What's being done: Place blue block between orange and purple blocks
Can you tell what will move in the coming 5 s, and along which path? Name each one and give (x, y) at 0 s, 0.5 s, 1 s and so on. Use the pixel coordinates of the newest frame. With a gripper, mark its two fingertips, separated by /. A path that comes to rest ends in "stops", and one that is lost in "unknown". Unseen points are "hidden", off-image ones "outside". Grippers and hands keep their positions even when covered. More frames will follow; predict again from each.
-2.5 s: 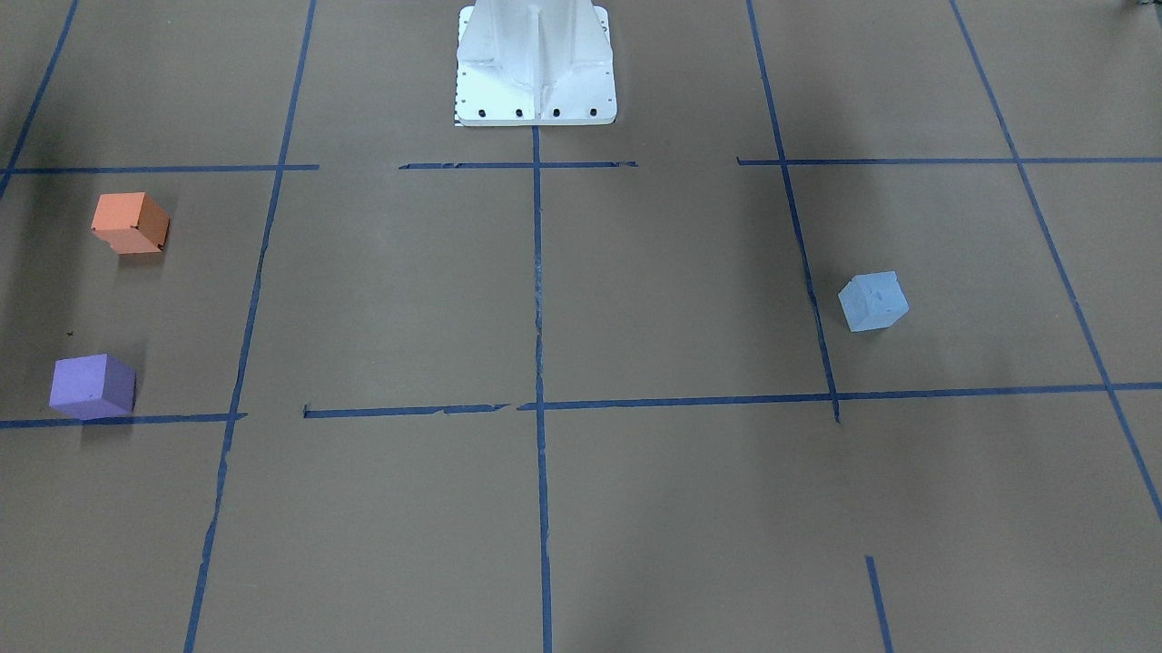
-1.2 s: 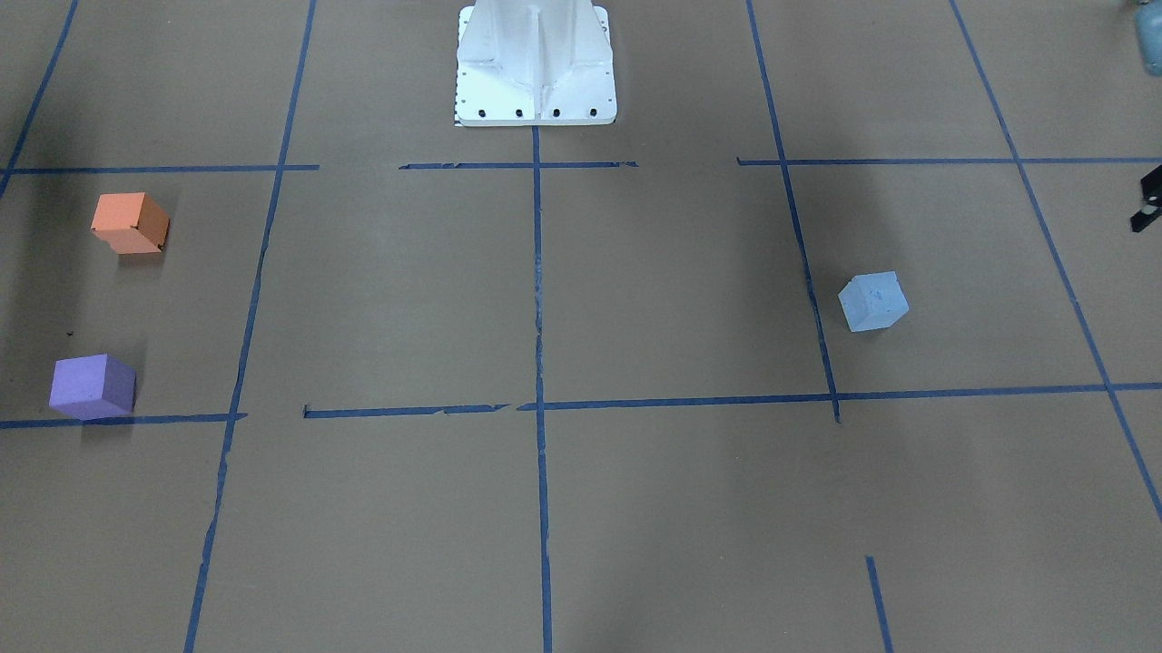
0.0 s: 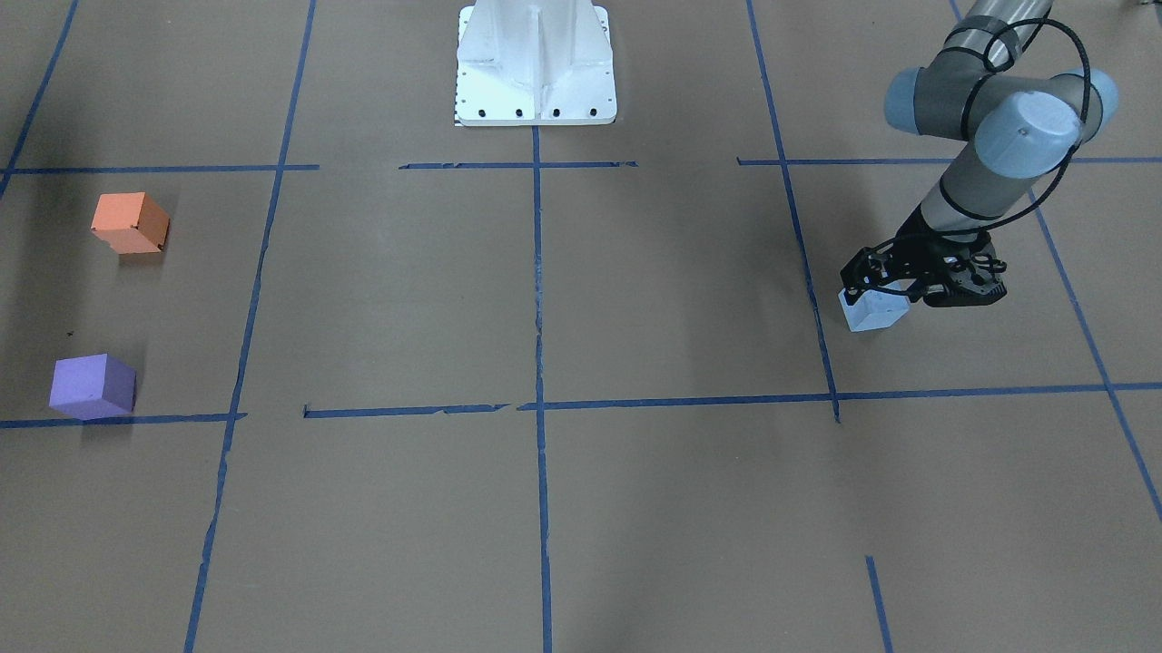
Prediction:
light blue block: (873, 301) (870, 301) (861, 302) (786, 310) (619, 298) (546, 292) stops
robot's left gripper: (910, 299)/(852, 300) (898, 311)/(843, 313) (872, 311)/(837, 312) (744, 311)/(709, 310) (593, 301)/(558, 302) (576, 296)/(531, 297) (615, 295)/(549, 296) (796, 281)/(721, 274) (1051, 268)/(968, 256) outside/(1102, 224) outside/(1109, 223)
robot's right gripper: outside outside outside outside outside outside outside outside (1, 273)/outside (269, 269)/(188, 285) (481, 263)/(407, 267)

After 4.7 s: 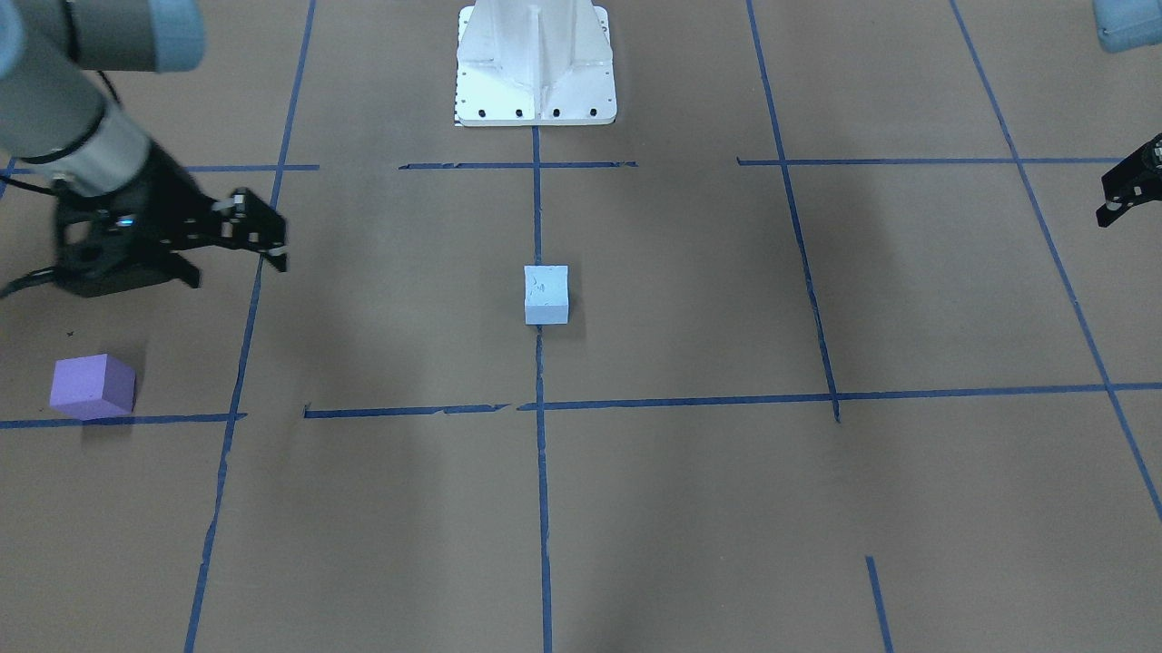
light blue block: (546, 294) (546, 294) (546, 294) (546, 294) (540, 297) (523, 303) (386, 302) (235, 296) (120, 292) stops
robot's right gripper: (374, 259)/(296, 270) (528, 274)/(457, 275) (572, 292)/(506, 290) (583, 302)/(521, 300) (575, 304)/(521, 302) (546, 313)/(509, 311) (389, 319)/(348, 320) (211, 312)/(168, 317) (141, 293)/(101, 298) (141, 291)/(76, 299) (35, 283)/outside

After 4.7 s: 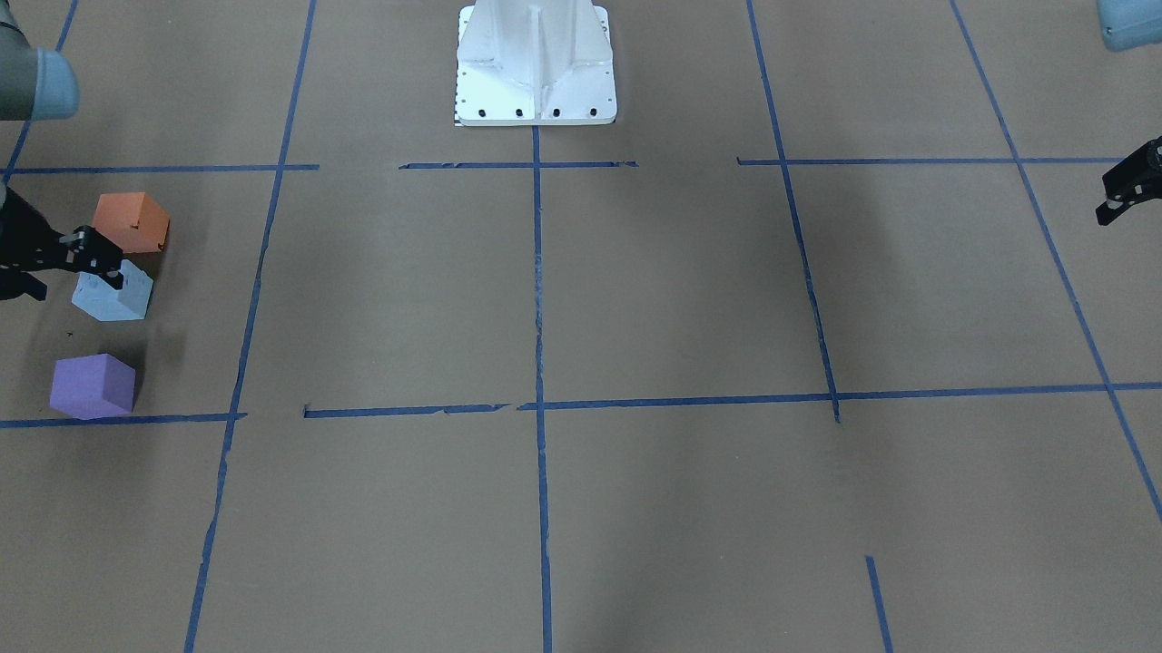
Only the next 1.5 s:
robot's left gripper: outside/(1103, 222) outside/(1119, 223) outside outside
robot's right gripper: (120, 288)/(49, 298) outside outside outside

